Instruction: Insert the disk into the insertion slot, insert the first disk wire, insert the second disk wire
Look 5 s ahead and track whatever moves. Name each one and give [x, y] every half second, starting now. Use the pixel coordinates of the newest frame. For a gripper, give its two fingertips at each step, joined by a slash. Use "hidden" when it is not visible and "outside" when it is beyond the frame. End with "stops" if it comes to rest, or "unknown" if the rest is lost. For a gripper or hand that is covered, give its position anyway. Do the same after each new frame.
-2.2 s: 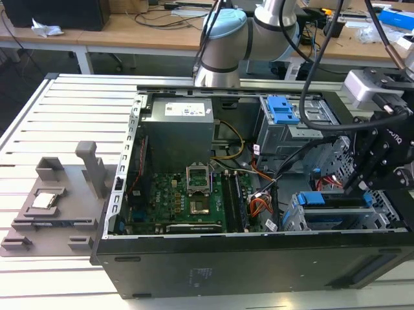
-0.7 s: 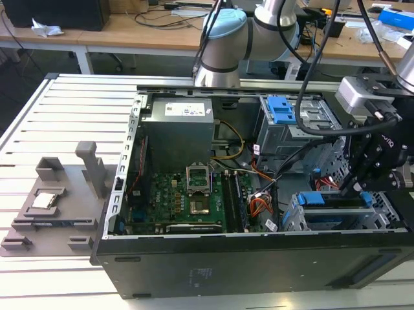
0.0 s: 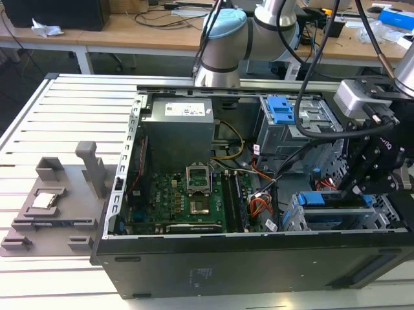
gripper: [347, 188]/[350, 192] [348, 185]/[352, 193] [351, 180]/[356, 188] [354, 174]/[359, 182] [357, 172]/[358, 172] [358, 169]/[359, 169] [358, 169]/[359, 169] [358, 169]/[359, 169] [354, 169]/[354, 169] [348, 169]/[349, 169] [341, 169]/[341, 170]

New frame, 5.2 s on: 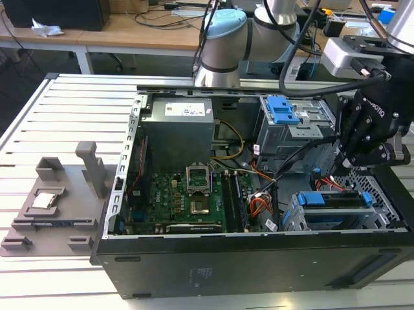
gripper: [339, 169]/[340, 170] [336, 169]/[337, 170] [333, 170]/[334, 170] [330, 167]/[330, 167] [323, 164]/[323, 164] [322, 165]/[322, 166] [320, 167]/[320, 168] [320, 169]/[320, 169] [320, 167]/[321, 167] [315, 165]/[315, 166] [315, 165]/[315, 166]

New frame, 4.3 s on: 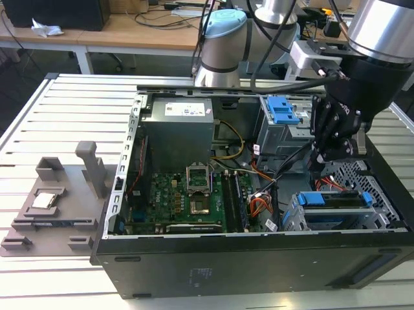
gripper: [316, 165]/[316, 166] [315, 165]/[315, 166] [313, 162]/[316, 169] [312, 161]/[316, 171] [311, 163]/[315, 172] [311, 168]/[316, 177] [309, 167]/[313, 176] [309, 168]/[314, 178] [309, 167]/[315, 180] stops

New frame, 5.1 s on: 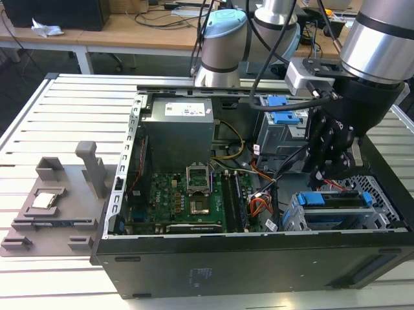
blue SATA cable with black connector: [314, 180] [314, 180] [316, 182] [321, 187] [326, 192] [327, 194] [328, 194] [329, 195] [329, 195] stops
gripper: [310, 169]/[317, 182] [312, 172]/[315, 179] [312, 173]/[315, 179] [315, 175]/[319, 182] [324, 187]/[328, 195] [331, 189]/[335, 196] [330, 187]/[336, 199] [329, 186]/[337, 200] [331, 189]/[339, 203] [332, 191]/[341, 206] [332, 195]/[341, 209]

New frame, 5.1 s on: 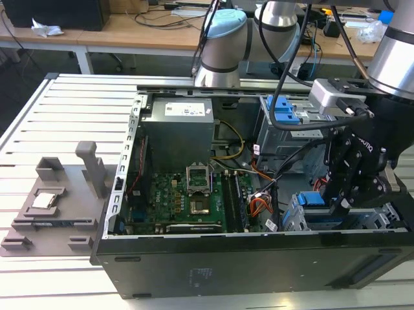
gripper: [332, 195]/[341, 210] [332, 195]/[341, 210] [335, 200]/[338, 205] [336, 199]/[339, 204] [337, 196]/[341, 201] [337, 196]/[340, 201] [338, 197]/[340, 199] [335, 191]/[336, 193] [335, 184]/[336, 187] [337, 186]/[338, 188] [339, 186]/[341, 189]

